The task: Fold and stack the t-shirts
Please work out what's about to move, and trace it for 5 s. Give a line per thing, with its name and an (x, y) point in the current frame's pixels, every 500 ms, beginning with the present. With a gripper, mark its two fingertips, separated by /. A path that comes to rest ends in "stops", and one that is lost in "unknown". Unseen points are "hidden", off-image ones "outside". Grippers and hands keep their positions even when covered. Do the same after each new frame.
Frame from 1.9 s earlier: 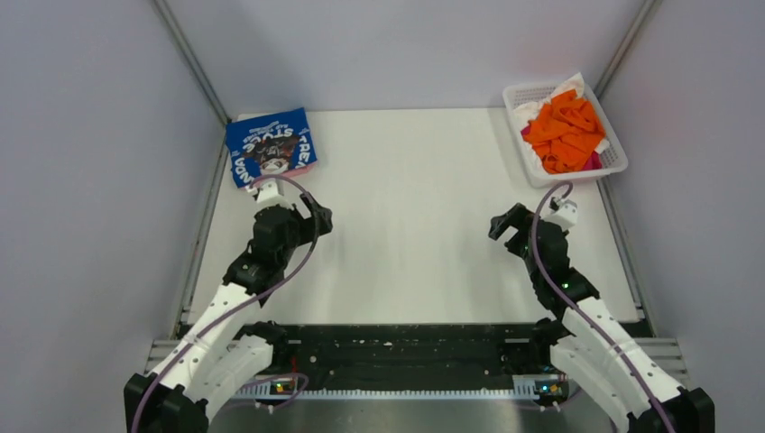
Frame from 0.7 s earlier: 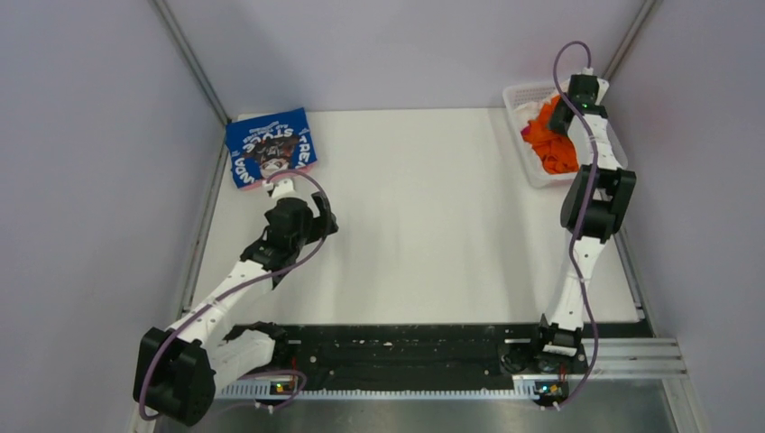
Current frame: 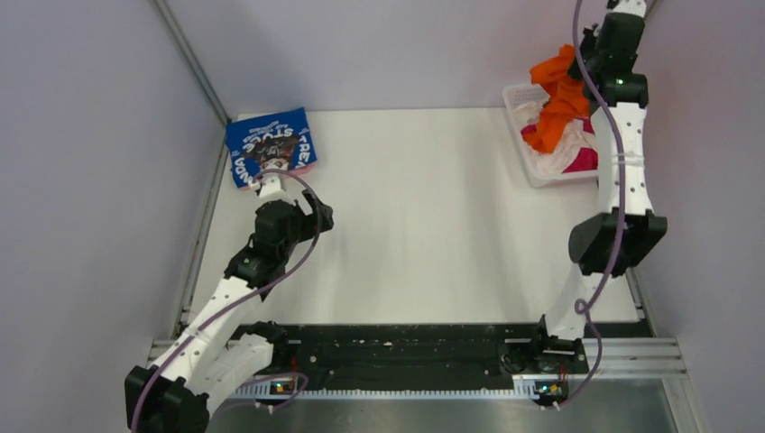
orange t-shirt: (561, 98) (433, 157) (397, 211) (409, 232) (407, 232) (404, 234) (403, 197) (404, 193) (404, 194) (384, 167) (380, 223)
robot's left gripper: (299, 220)/(330, 209) (293, 220)/(323, 207) (299, 235)/(327, 220) (331, 264)/(356, 252) (367, 245)/(370, 244) (344, 243)/(344, 243) (295, 200)/(295, 200) (221, 166)/(221, 166) (274, 121)/(274, 121) (260, 147)/(260, 147) (263, 163)/(263, 163)
robot's right gripper: (575, 62)/(575, 62) (429, 81)/(430, 80) (441, 197)/(455, 203) (431, 200)/(463, 195) (386, 203)/(403, 195) (423, 193)/(423, 193) (491, 144)/(491, 144) (522, 133)/(522, 133) (486, 116)/(486, 116) (490, 145)/(490, 145) (456, 201)/(459, 201)

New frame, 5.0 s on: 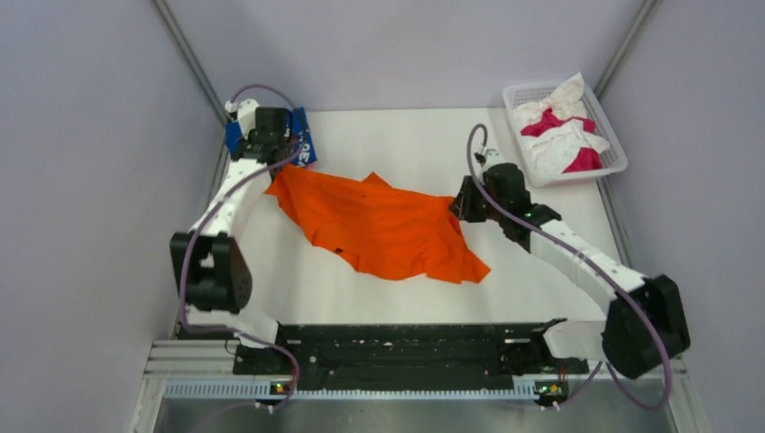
orange t-shirt: (380, 227) (368, 225) (366, 225) (366, 225) (366, 225) (365, 225) (362, 223) (355, 219) (355, 219) (355, 219) (357, 213)
robot's left gripper: (264, 159)/(265, 159) (327, 173)/(360, 168) (411, 260)/(433, 278) (416, 265)/(435, 283) (420, 267)/(429, 275) (421, 266)/(421, 266) (378, 230)/(378, 230) (332, 236)/(332, 236) (320, 238)/(320, 238) (320, 238)/(320, 238) (305, 231)/(305, 231)
robot's right gripper: (450, 206)/(457, 206) (454, 204)/(485, 212) (474, 236)/(504, 251) (474, 237)/(505, 251) (475, 237)/(506, 251) (475, 238)/(506, 252) (457, 265)/(484, 270) (451, 275)/(471, 278) (453, 273)/(472, 277) (451, 275)/(463, 277) (463, 260)/(464, 260)

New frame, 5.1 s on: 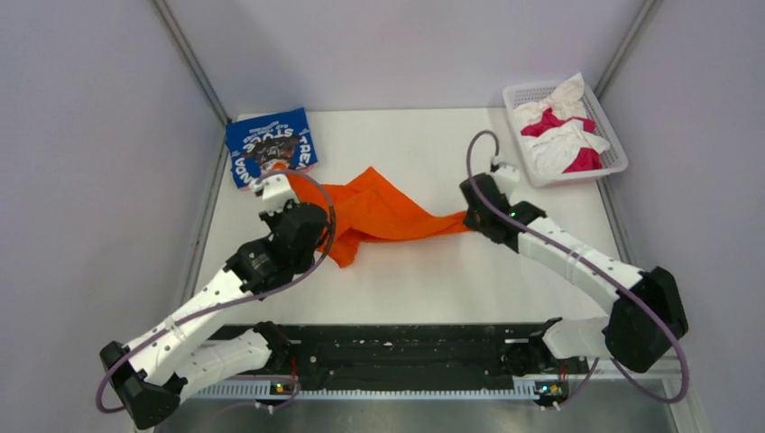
orange t-shirt: (357, 211) (348, 187) (359, 200) (383, 222) (389, 236) (387, 236) (388, 235) (396, 231) (409, 224) stops
robot's left gripper: (292, 209)/(292, 209) (208, 131)/(208, 131) (144, 138)/(144, 138) (261, 65)/(261, 65) (308, 127)/(335, 124) (312, 136)/(342, 127) (336, 195)/(364, 185) (350, 191)/(377, 180) (365, 182)/(392, 172) (365, 149)/(392, 140) (370, 149)/(394, 137)
robot's right gripper: (473, 216)/(473, 216) (520, 105)/(521, 105) (582, 114)/(582, 114) (546, 105)/(546, 105) (475, 152)/(501, 157) (472, 156)/(503, 165) (445, 200)/(475, 206) (468, 194)/(497, 204) (485, 191)/(514, 203) (477, 185)/(507, 194) (460, 178)/(489, 186)

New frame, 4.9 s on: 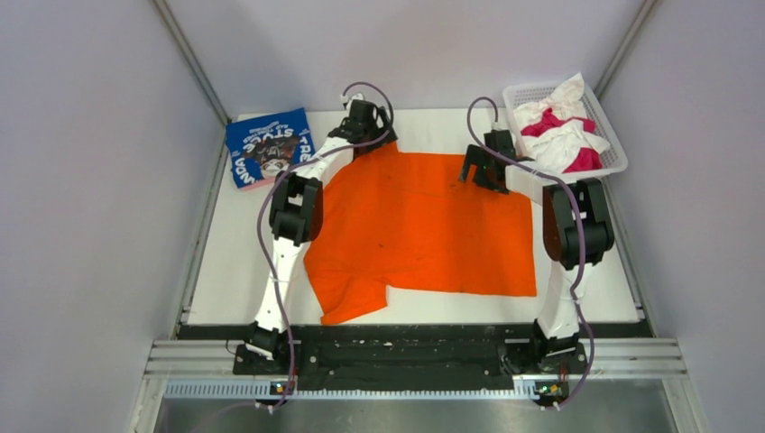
orange t-shirt: (410, 224) (412, 212) (406, 205) stops
robot's left gripper: (369, 149)/(394, 137) (377, 135)/(393, 115) (355, 131)/(370, 110) (348, 131)/(376, 115) (317, 277)/(348, 265) (321, 312)/(339, 303) (330, 312)/(337, 309) (335, 301)/(335, 301) (338, 306)/(338, 306) (340, 318)/(340, 318) (338, 329)/(339, 328)
robot's right gripper: (461, 180)/(490, 188) (455, 166)/(483, 173) (449, 158)/(477, 164) (473, 157)/(505, 163) (494, 214)/(524, 230) (511, 217)/(537, 241) (516, 227)/(540, 253) (517, 241)/(538, 265) (521, 255)/(530, 266) (526, 260)/(526, 260) (528, 275)/(528, 275)

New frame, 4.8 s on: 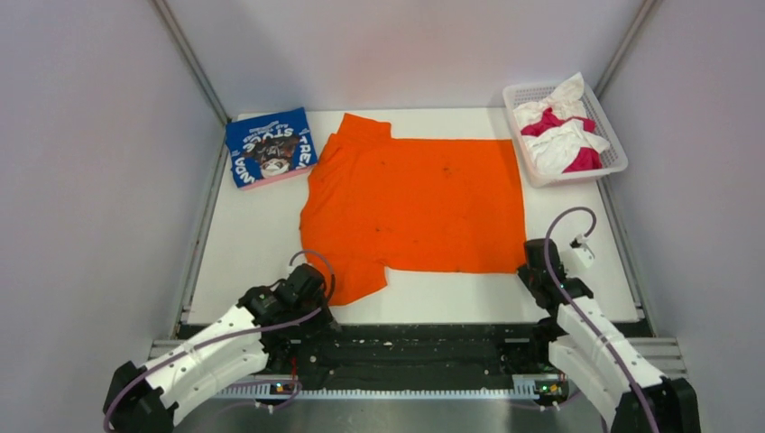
orange t-shirt: (406, 207) (407, 210) (408, 211) (406, 218) (406, 218) (410, 209) (410, 199) (409, 196) (409, 195) (406, 205) (400, 224)
robot's left gripper: (339, 330)/(339, 330) (320, 305)/(336, 297) (324, 304)/(331, 302) (333, 316)/(333, 316) (343, 313)/(343, 313) (349, 238)/(349, 238) (333, 196)/(333, 196) (339, 173)/(341, 173) (330, 166)/(359, 161) (336, 225)/(361, 213) (321, 264)/(347, 250)
robot's right gripper: (527, 269)/(527, 269) (527, 277)/(527, 278) (527, 277)/(527, 277) (527, 278)/(527, 278) (526, 278)/(526, 278) (526, 247)/(526, 248) (530, 221)/(530, 221) (528, 214)/(529, 215) (495, 193)/(525, 211) (449, 220)/(479, 228) (449, 245)/(481, 252)

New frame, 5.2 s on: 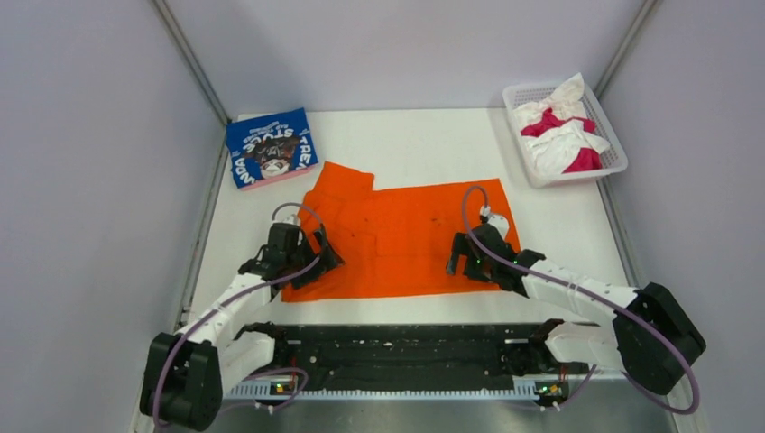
robot's left gripper: (316, 277)/(342, 262) (312, 286)/(338, 270) (305, 231)/(334, 215) (311, 162)/(336, 154) (317, 171)/(332, 167) (326, 176)/(332, 175) (333, 178)/(333, 178) (343, 179)/(343, 179) (338, 195)/(338, 195) (337, 191)/(337, 191) (329, 200)/(329, 200)
robot's right gripper: (448, 265)/(480, 271) (447, 278)/(479, 285) (454, 220)/(486, 232) (479, 203)/(510, 220) (479, 206)/(510, 223) (478, 206)/(509, 223) (481, 188)/(510, 201) (486, 182)/(503, 187) (492, 190)/(505, 194) (500, 195)/(501, 195) (509, 196)/(509, 196)

